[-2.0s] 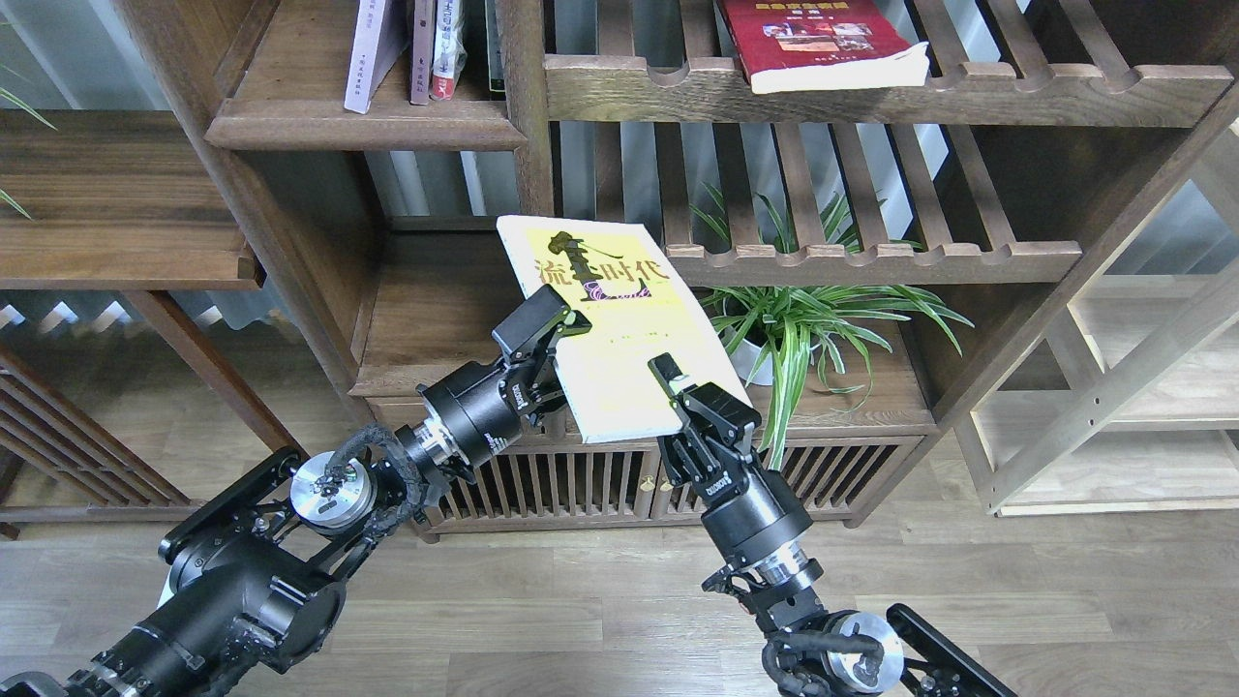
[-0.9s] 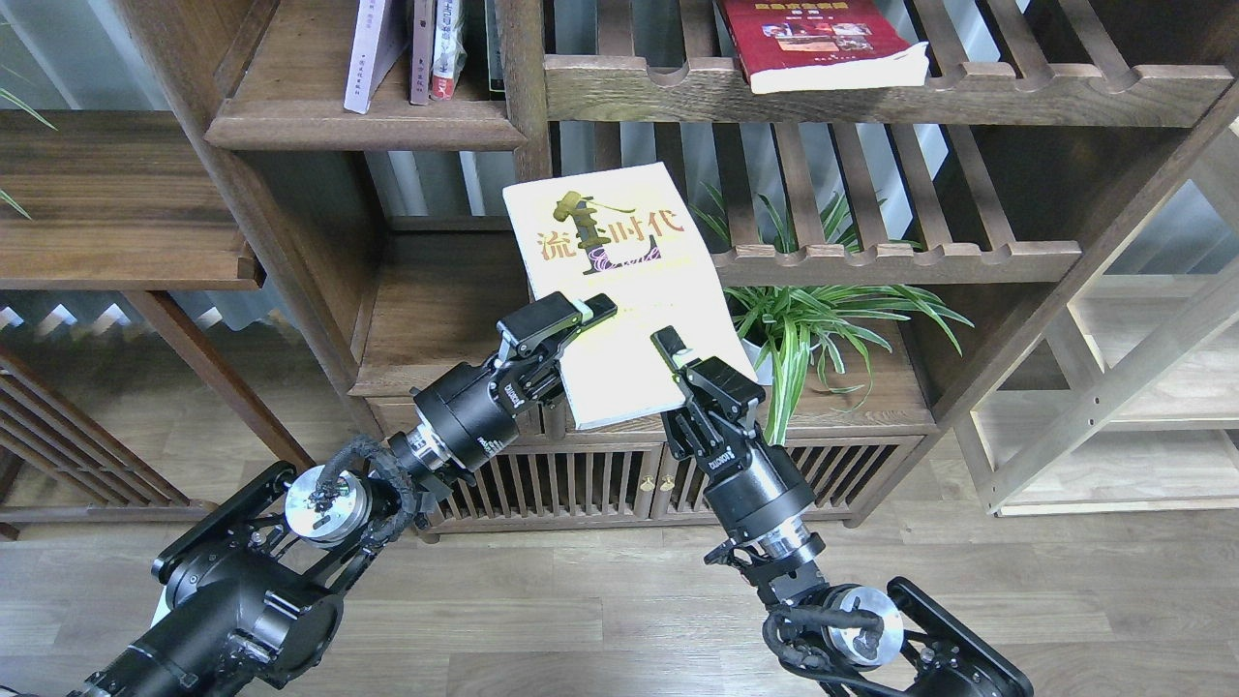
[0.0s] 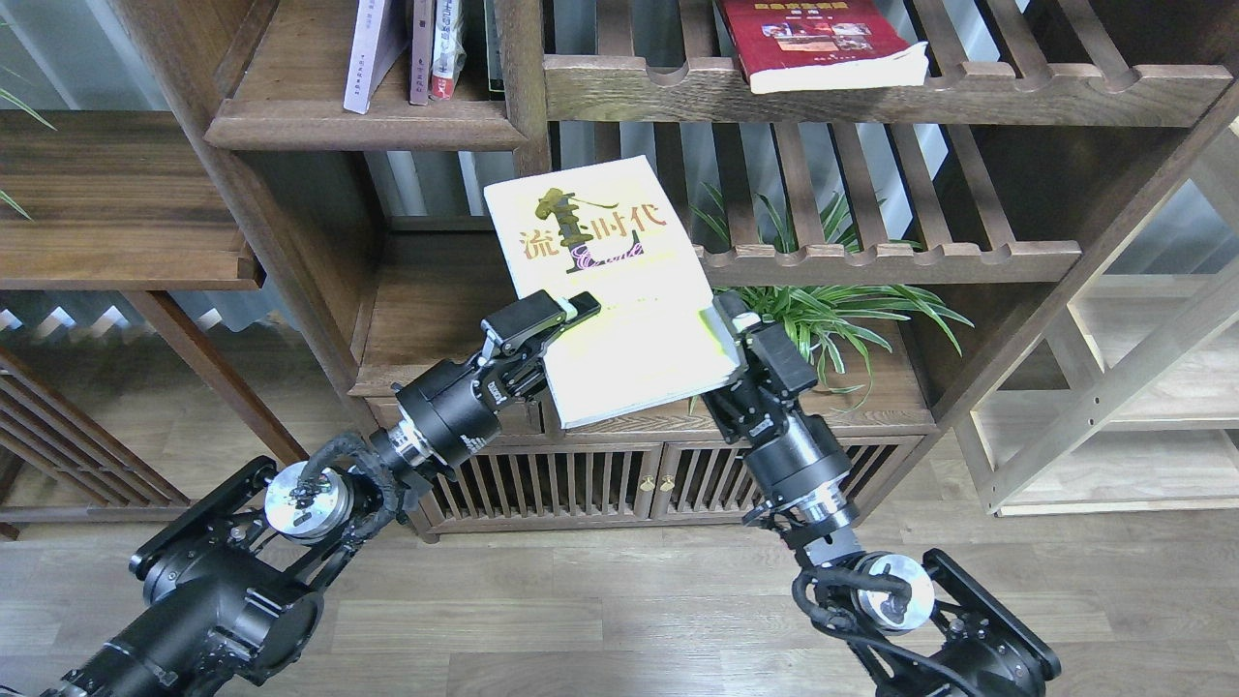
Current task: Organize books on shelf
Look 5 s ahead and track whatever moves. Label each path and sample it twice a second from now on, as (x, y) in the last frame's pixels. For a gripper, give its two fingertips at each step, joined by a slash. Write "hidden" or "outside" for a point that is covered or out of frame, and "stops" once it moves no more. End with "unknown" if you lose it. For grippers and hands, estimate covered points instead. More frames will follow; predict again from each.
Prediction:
yellow-green and white book: (610, 290) (602, 300) (523, 239) (352, 147) (153, 76) (89, 60) (152, 55) (148, 47) (179, 37) (229, 24) (273, 17)
robot's left gripper: (612, 303)/(612, 303) (597, 318)/(598, 319) (523, 281)/(524, 283) (357, 161)/(357, 162) (92, 17)/(93, 18) outside outside outside outside outside outside
robot's right gripper: (727, 306)/(660, 333) (833, 331)/(761, 350) (853, 335)/(784, 356) (833, 336)/(766, 366) (805, 355)/(741, 390) (792, 339)/(729, 375) (792, 339)/(729, 376) (794, 344)/(729, 380) (793, 342)/(729, 379) (806, 332)/(741, 369) (811, 338)/(746, 375)

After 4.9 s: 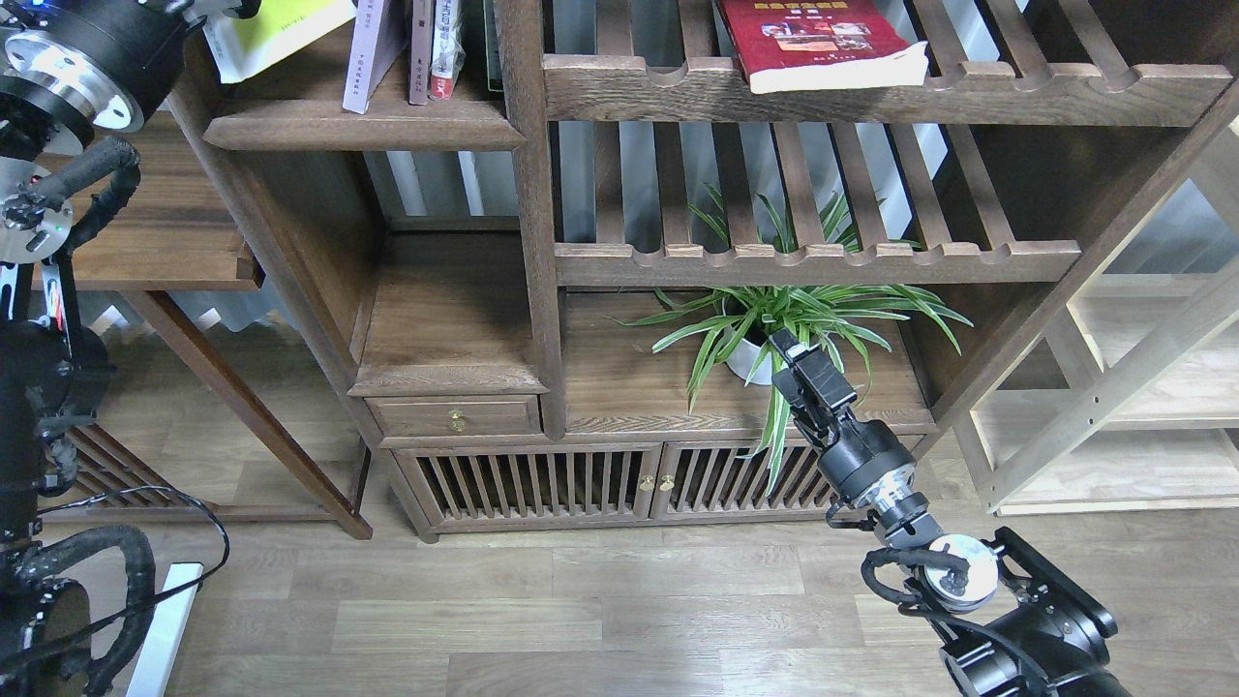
yellow-green and white book: (273, 17) (277, 17) (282, 17) (288, 24) (300, 25) (312, 23) (307, 25) (301, 27) stops
robot's right gripper: (812, 338)/(746, 375) (804, 341)/(740, 378) (809, 338)/(745, 375) (809, 331)/(744, 368) (808, 328)/(743, 365) (809, 324)/(744, 361) (812, 319)/(746, 357) (809, 317)/(744, 356) (819, 309)/(753, 348) (802, 258)/(735, 299) (774, 246)/(706, 286)

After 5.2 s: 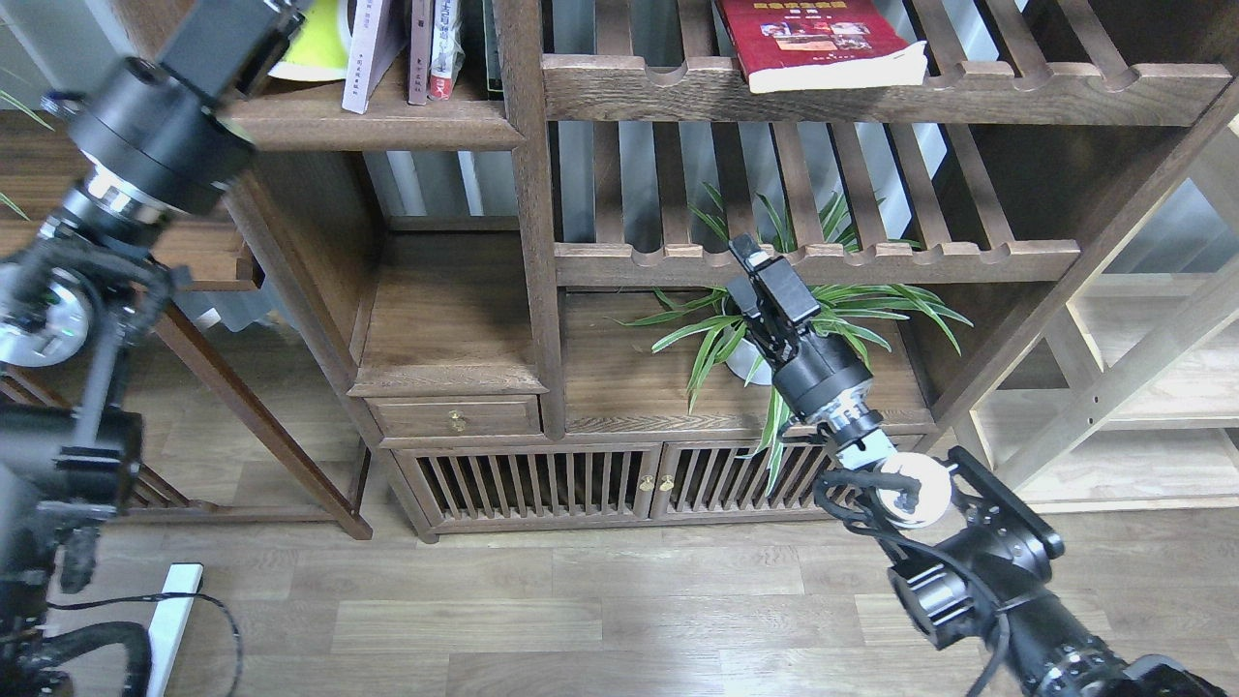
red book: (817, 33) (817, 33) (817, 33) (817, 33) (817, 33) (816, 31) (813, 23) (825, 17) (822, 31) (747, 88) (701, 160)
robot's left gripper: outside/(426, 2) outside/(355, 2) (420, 141)/(514, 189) (439, 196)/(537, 249) (466, 214)/(563, 272) (464, 221)/(561, 278) (467, 222)/(564, 280) (467, 221)/(564, 279) (463, 210)/(561, 269) (472, 179)/(569, 237) (530, 194)/(617, 262)
robot's right gripper: (766, 238)/(695, 274) (793, 215)/(717, 242) (856, 142)/(773, 158) (849, 110)/(765, 126) (862, 60)/(788, 73) (848, 83)/(796, 93) (848, 51)/(830, 54) (848, 39)/(844, 40) (859, 59)/(858, 59) (741, 182)/(740, 183) (726, 249)/(726, 249)

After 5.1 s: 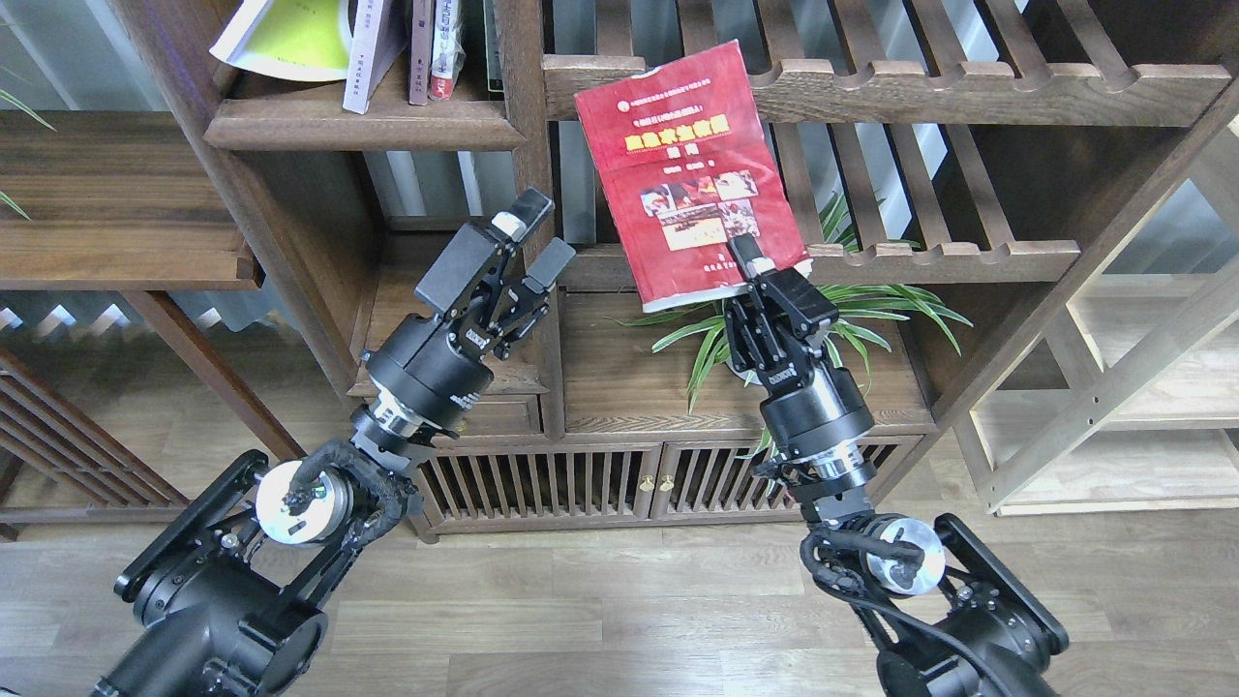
red book: (691, 176) (582, 195) (564, 208) (556, 209) (551, 194) (553, 186) (508, 179) (445, 170) (315, 113) (137, 35) (97, 13)
robot's left gripper: (526, 187)/(611, 253) (530, 173)/(605, 244) (527, 176)/(589, 247) (526, 188)/(573, 242) (553, 198)/(564, 211) (568, 198)/(570, 201) (568, 201)/(570, 204) (490, 222)/(492, 225) (325, 109)/(327, 112) outside outside
robot's right gripper: (717, 242)/(717, 242) (617, 248)/(617, 248) (608, 253)/(608, 253) (603, 251)/(603, 251) (599, 253)/(599, 253) (610, 247)/(590, 260) (635, 240)/(567, 287) (745, 218)/(665, 255) (754, 221)/(675, 257) (722, 236)/(647, 279) (695, 255)/(622, 303)

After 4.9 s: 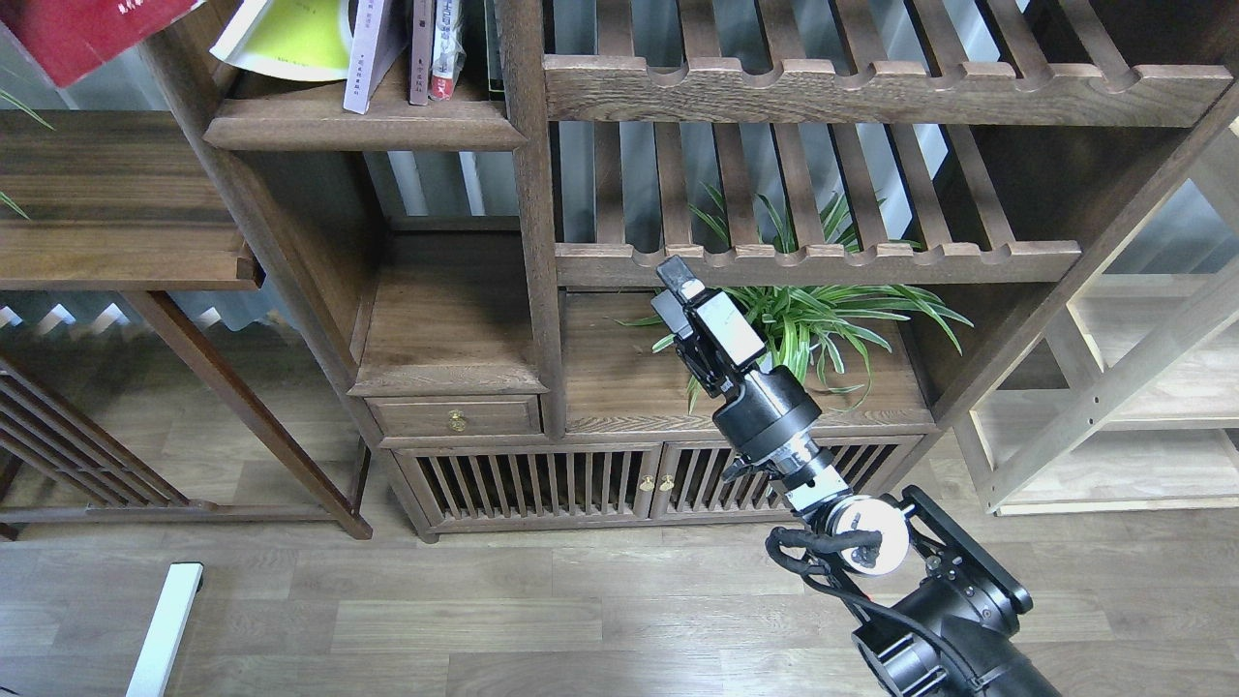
red book: (97, 15) hidden hidden hidden hidden hidden hidden hidden hidden hidden (259, 34)
robot's right gripper: (696, 254)/(623, 302) (712, 254)/(639, 301) (749, 262)/(679, 310) (751, 263)/(681, 312) (759, 268)/(690, 318) (763, 268)/(695, 318) (762, 260)/(693, 311) (763, 257)/(694, 308) (760, 249)/(691, 300) (761, 246)/(692, 298) (758, 238)/(689, 290)

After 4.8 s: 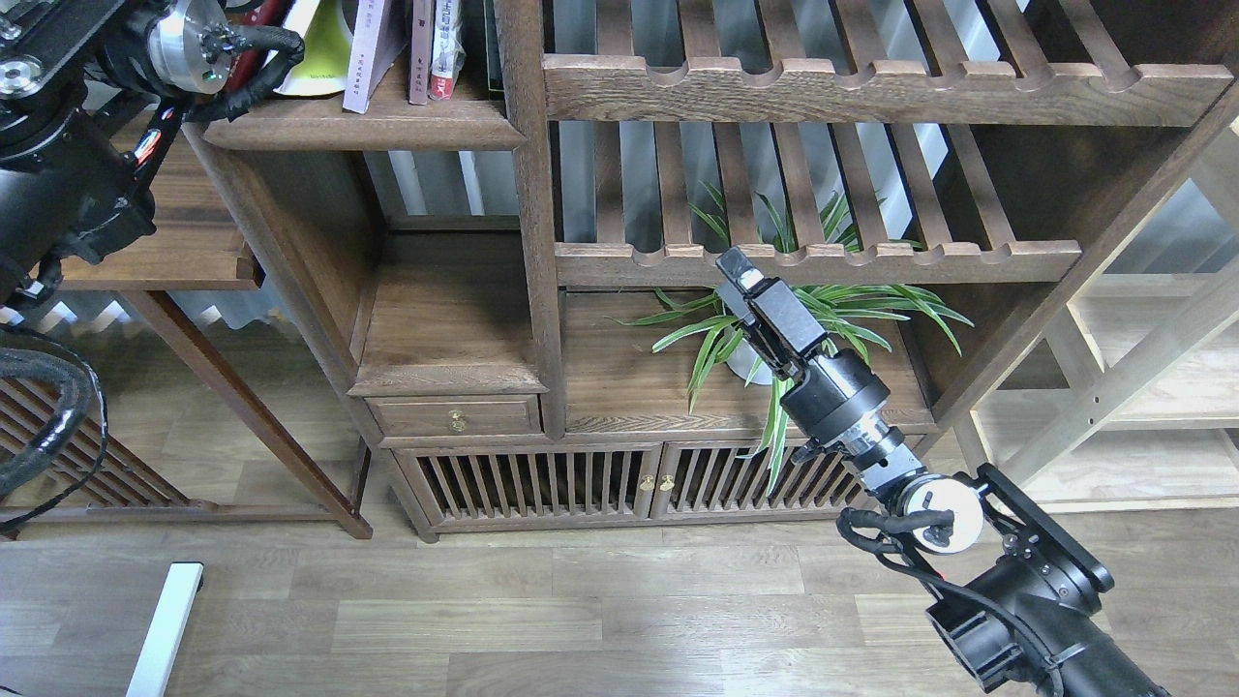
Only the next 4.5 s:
robot's left gripper: outside outside outside outside outside (468, 130)/(557, 225) (528, 153)/(614, 242) (554, 151)/(641, 242) (560, 150)/(647, 241) (573, 154)/(659, 246)
robot's right gripper: (758, 240)/(689, 292) (759, 238)/(690, 291) (754, 239)/(685, 292) (721, 234)/(649, 285) (678, 183)/(601, 239) (677, 149)/(597, 207) (709, 123)/(625, 177) (722, 116)/(636, 169) stops

